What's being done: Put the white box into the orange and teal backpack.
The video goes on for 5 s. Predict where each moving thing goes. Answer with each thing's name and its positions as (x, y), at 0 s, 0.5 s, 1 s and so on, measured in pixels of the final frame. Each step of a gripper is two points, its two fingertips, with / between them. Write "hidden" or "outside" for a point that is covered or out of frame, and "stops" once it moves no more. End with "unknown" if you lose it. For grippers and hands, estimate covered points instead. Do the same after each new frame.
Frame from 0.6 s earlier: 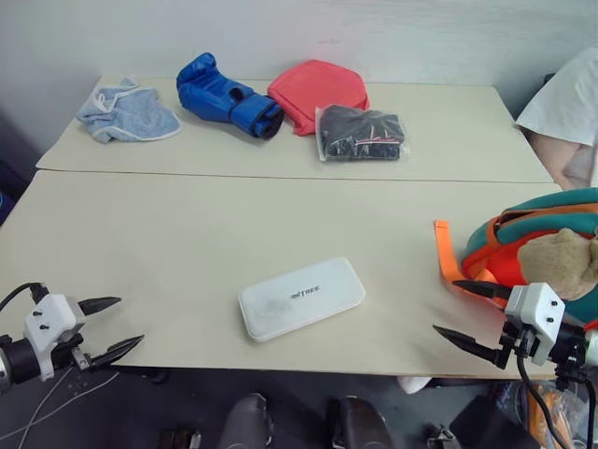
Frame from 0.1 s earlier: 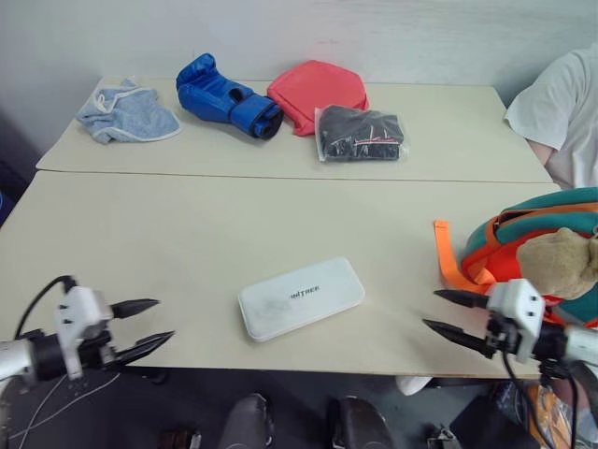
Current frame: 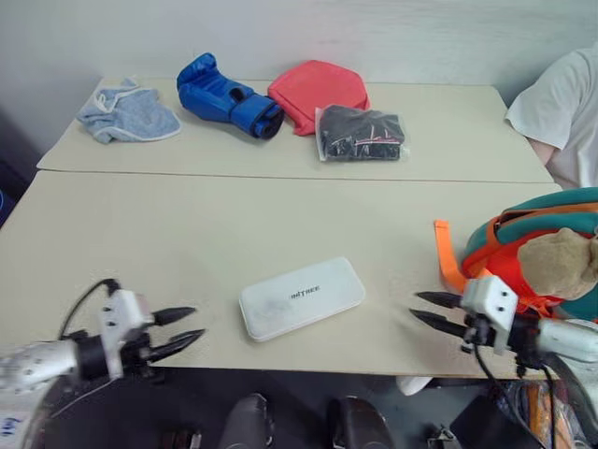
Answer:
white box: (302, 298) (308, 299) (315, 300) (318, 300) (318, 300) (308, 285) (294, 263) (285, 276) (284, 283) (271, 256) (223, 223)
orange and teal backpack with plush bear: (547, 262) (547, 262) (547, 262) (547, 262) (547, 262) (547, 262) (547, 262) (547, 262) (548, 262) (522, 248) (446, 236)
left gripper: (197, 310)/(206, 330) (222, 299)/(227, 313) (247, 289)/(248, 296) (259, 288)/(263, 289) (272, 290)/(278, 278) (278, 282)/(283, 272) (277, 268)/(279, 263) (264, 278)/(266, 282) (264, 283)/(266, 290) (254, 259)/(257, 265) (211, 227)/(215, 231)
right gripper: (414, 294)/(408, 310) (400, 300)/(397, 311) (386, 306)/(385, 313) (381, 308)/(381, 311) (380, 303)/(380, 307) (394, 295)/(387, 307) (420, 288)/(400, 315) (584, 353)/(544, 369) (554, 298)/(551, 303) (457, 259)/(453, 263) (366, 274)/(363, 279)

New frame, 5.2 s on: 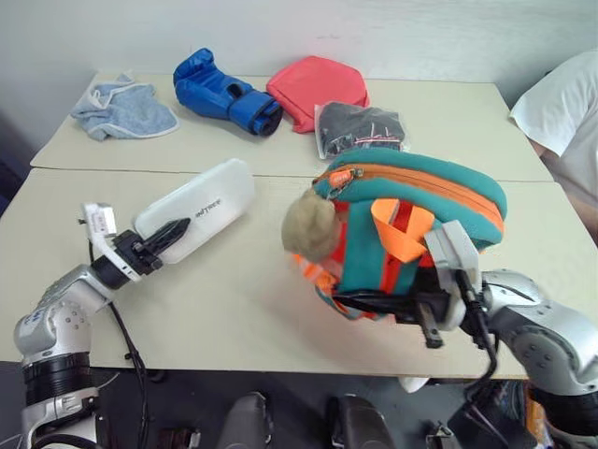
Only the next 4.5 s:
white box: (195, 211) (263, 207) (326, 213) hidden hidden hidden hidden hidden hidden hidden
orange and teal backpack with plush bear: (404, 229) (417, 233) (430, 238) (435, 238) (433, 233) (427, 227) (421, 221) (416, 220) (410, 224) (404, 228)
left gripper: (187, 216)/(191, 219) (244, 215)/(248, 220) (300, 216)/(304, 225) (367, 217)/(367, 230) (406, 213)/(405, 232) (377, 206)/(381, 238) (349, 200)/(358, 243) (327, 210)/(336, 242) (308, 224)/(313, 245) (289, 239)/(290, 248)
right gripper: (335, 294)/(332, 298) (368, 293)/(366, 298) (387, 294)/(384, 298) (384, 294)/(381, 298) (379, 290)/(376, 294) (374, 280)/(371, 284) (370, 271)/(367, 274) (370, 266)/(367, 269) (376, 266)/(373, 269) (382, 266)/(379, 269)

